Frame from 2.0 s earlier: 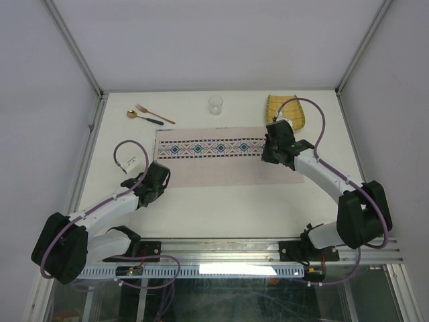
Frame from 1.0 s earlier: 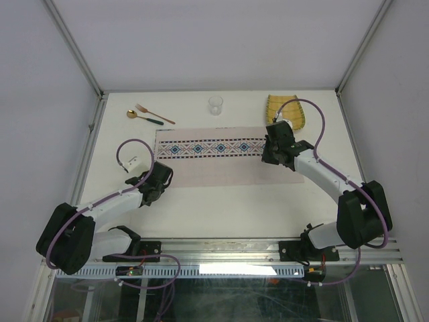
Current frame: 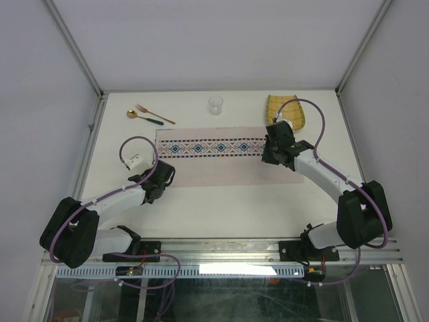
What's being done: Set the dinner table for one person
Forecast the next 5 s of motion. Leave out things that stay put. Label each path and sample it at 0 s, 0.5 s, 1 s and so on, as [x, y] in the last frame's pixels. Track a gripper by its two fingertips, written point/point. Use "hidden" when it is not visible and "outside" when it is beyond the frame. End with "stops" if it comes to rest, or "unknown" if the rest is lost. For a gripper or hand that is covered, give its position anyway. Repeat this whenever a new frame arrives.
robot's left gripper: [155, 186]/[155, 186] [155, 185]/[155, 185] [155, 184]/[155, 184] [155, 183]/[155, 183] [155, 183]/[155, 183] [146, 171]/[147, 170] [133, 172]/[152, 155] [135, 166]/[155, 151] [134, 165]/[154, 150] [157, 144]/[179, 135] [171, 129]/[194, 124]
robot's right gripper: [265, 158]/[265, 158] [266, 159]/[266, 159] [266, 159]/[266, 159] [266, 159]/[266, 159] [266, 160]/[266, 160] [266, 159]/[266, 159] [264, 148]/[282, 150] [264, 147]/[285, 150] [266, 146]/[287, 149] [272, 133]/[293, 137] [287, 127]/[307, 132]

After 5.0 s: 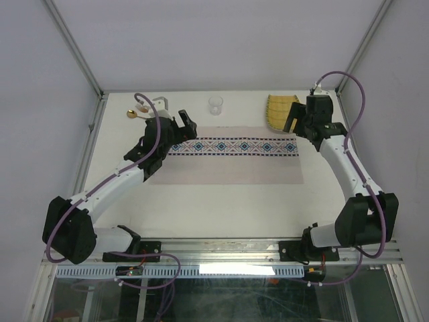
robot's left gripper: [173, 129]/[195, 124] [195, 114]/[215, 111] [209, 111]/[228, 109] [222, 112]/[239, 111] [231, 111]/[247, 111] [238, 107]/[254, 106] [241, 114]/[256, 113] [243, 110]/[257, 109] [247, 116]/[259, 114] [249, 116]/[261, 114] [248, 110]/[261, 110]
robot's right gripper: [288, 127]/[309, 132] [306, 117]/[325, 125] [309, 117]/[327, 125] [310, 115]/[327, 123] [314, 113]/[329, 121] [309, 109]/[321, 117] [305, 110]/[316, 118] [301, 111]/[309, 118] [299, 110]/[306, 117] [298, 113]/[303, 117] [297, 115]/[298, 116]

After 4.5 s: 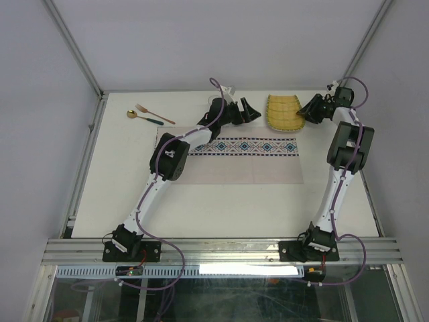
yellow woven plate: [285, 113] [284, 112] [283, 112] [282, 111] [281, 111] [281, 110] [281, 110] [280, 110] [277, 114] [269, 124] [262, 131]
robot's left gripper: [249, 116]/[261, 114] [249, 109]/[262, 108] [249, 103]/[263, 103] [248, 103]/[262, 103] [248, 102]/[261, 103] [246, 104]/[260, 105] [246, 104]/[260, 105] [241, 100]/[255, 101] [226, 87]/[242, 87] [207, 94]/[223, 93] [195, 94]/[212, 92]
robot's right gripper: [298, 113]/[302, 117] [297, 115]/[298, 116] [296, 115]/[297, 116] [295, 114]/[295, 114] [294, 113]/[295, 113] [294, 112]/[295, 112] [293, 110]/[294, 111] [291, 114]/[292, 115] [290, 117]/[291, 117] [281, 124]/[281, 125] [275, 131]/[275, 131]

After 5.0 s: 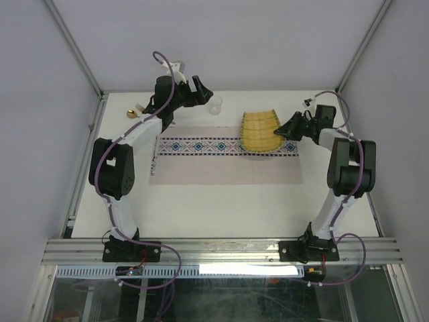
yellow woven plate: [261, 131] [247, 141] [233, 148] [225, 152] [223, 154] [224, 155] stops
robot's left gripper: [195, 94]/[211, 92] [175, 105]/[193, 101] [165, 114]/[184, 109] [162, 115]/[182, 110] [162, 117]/[182, 112] [163, 120]/[182, 115] [166, 127]/[184, 121] [168, 127]/[185, 122] stops
robot's right gripper: [274, 131]/[275, 132] [256, 140]/[257, 140] [246, 144]/[247, 144] [235, 147]/[236, 148] [236, 152]/[236, 152] [237, 152]/[238, 152] [238, 154]/[239, 155] [239, 158]/[239, 158] [240, 157]/[241, 157] [240, 156]/[241, 157] [237, 153]/[245, 157]

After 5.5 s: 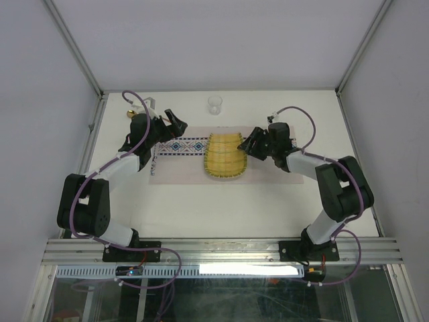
robot's left gripper: [168, 129]/[186, 124] [168, 129]/[185, 124] [154, 130]/[172, 122] [141, 126]/[155, 113] [144, 131]/[156, 117] [144, 132]/[157, 119] [139, 133]/[150, 117] [132, 130]/[140, 113] [130, 117]/[139, 100] [134, 125]/[142, 109] [136, 124]/[144, 109]
robot's right gripper: [238, 147]/[246, 151] [239, 146]/[247, 150] [244, 133]/[257, 134] [244, 123]/[257, 123] [244, 125]/[257, 124] [238, 125]/[251, 124] [206, 123]/[218, 120] [204, 132]/[216, 127] [207, 134]/[219, 129] stops

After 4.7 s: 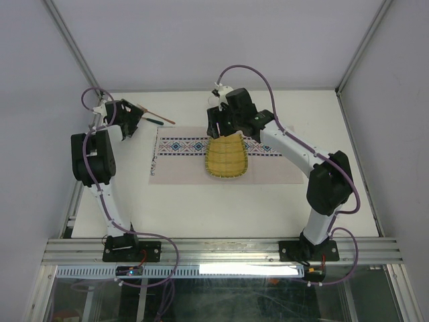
robot's left gripper: [136, 126]/[144, 111] [136, 124]/[144, 109] [139, 120]/[144, 109] [140, 120]/[144, 110] [144, 122]/[146, 115] [144, 123]/[146, 116] [145, 121]/[146, 114] [145, 120]/[146, 116] [145, 120]/[145, 119] [145, 120]/[145, 120] [141, 130]/[143, 124]
robot's right gripper: [208, 133]/[220, 128] [203, 132]/[214, 127] [202, 131]/[213, 126] [202, 131]/[213, 126] [203, 134]/[214, 128] [203, 133]/[215, 128] [204, 133]/[215, 128] [204, 132]/[216, 127] [205, 131]/[216, 126] [205, 132]/[216, 127] [193, 123]/[204, 117]

